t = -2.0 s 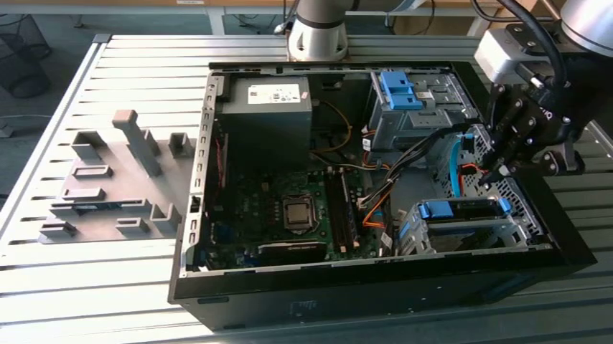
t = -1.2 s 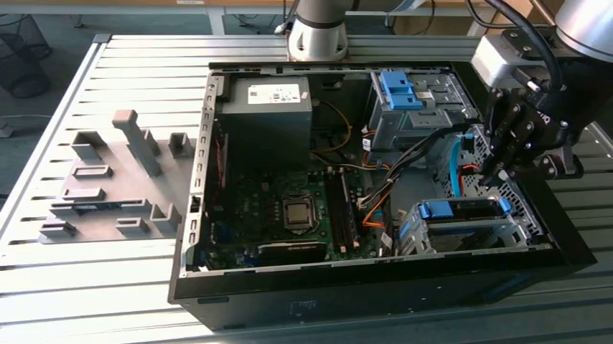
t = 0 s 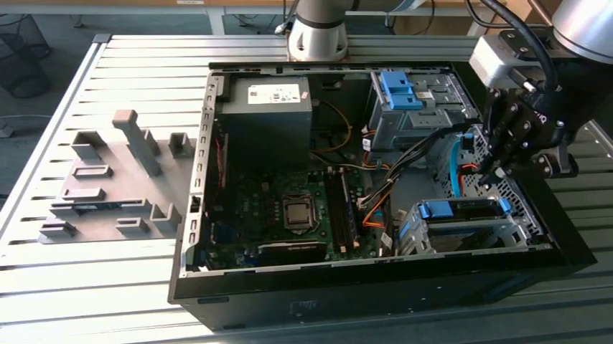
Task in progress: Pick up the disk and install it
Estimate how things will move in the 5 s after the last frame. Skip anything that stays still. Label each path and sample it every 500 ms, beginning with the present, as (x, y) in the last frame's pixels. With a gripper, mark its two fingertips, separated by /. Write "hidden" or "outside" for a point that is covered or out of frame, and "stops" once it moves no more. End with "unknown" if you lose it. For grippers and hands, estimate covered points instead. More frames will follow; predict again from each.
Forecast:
gripper: (486, 170)/(491, 180) (487, 172)/(489, 177) (486, 172)/(488, 176) (484, 174)/(486, 178) (484, 173)/(485, 177) (484, 173)/(486, 177) (483, 173)/(485, 177) (481, 174)/(483, 178) (482, 180)/(484, 184) (482, 186)/(484, 191) (482, 188)/(484, 193)

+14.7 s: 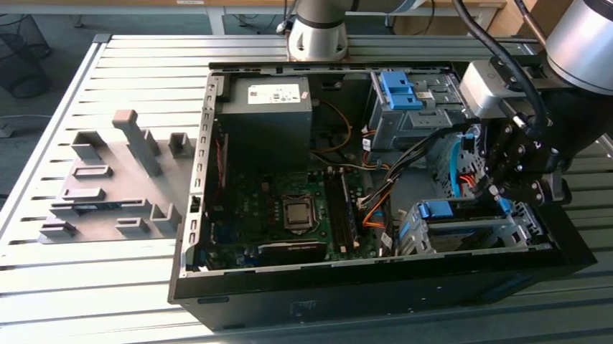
gripper: (484, 192)/(484, 193) (485, 192)/(485, 192) (485, 192)/(485, 192) (482, 192)/(482, 192) (474, 192)/(475, 193) (478, 188)/(478, 189) (485, 178)/(485, 178) (484, 174)/(484, 175) (480, 170)/(481, 170) (481, 160)/(481, 160) (481, 151)/(482, 151)

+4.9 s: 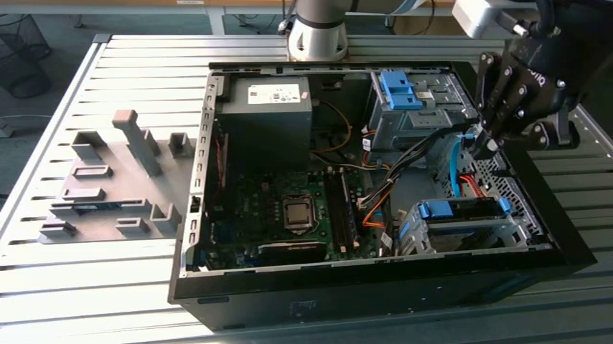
gripper: (481, 152)/(482, 153) (479, 144)/(479, 144) (473, 134)/(474, 134) (473, 133)/(473, 133) (471, 132)/(472, 132) (467, 127)/(472, 135) (464, 125)/(471, 137) (465, 131)/(472, 142) (465, 136)/(472, 147) (465, 141)/(473, 152) (465, 145)/(472, 156)

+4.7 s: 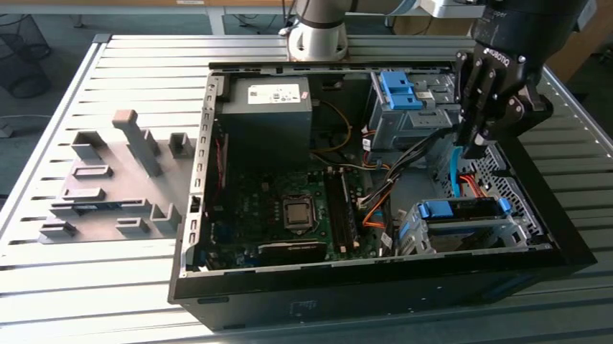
blue SATA cable: (458, 164) (457, 165) (456, 166) (454, 166) (453, 166) (454, 169) (454, 171) (454, 173) stops
gripper: (465, 143)/(473, 154) (466, 147)/(471, 154) (467, 149)/(469, 153) (463, 146)/(466, 149) (462, 146)/(464, 150) (464, 152)/(467, 156) (464, 155)/(466, 159) (465, 158)/(467, 162) (465, 168)/(467, 172) (465, 175)/(468, 179) (466, 178)/(468, 182)

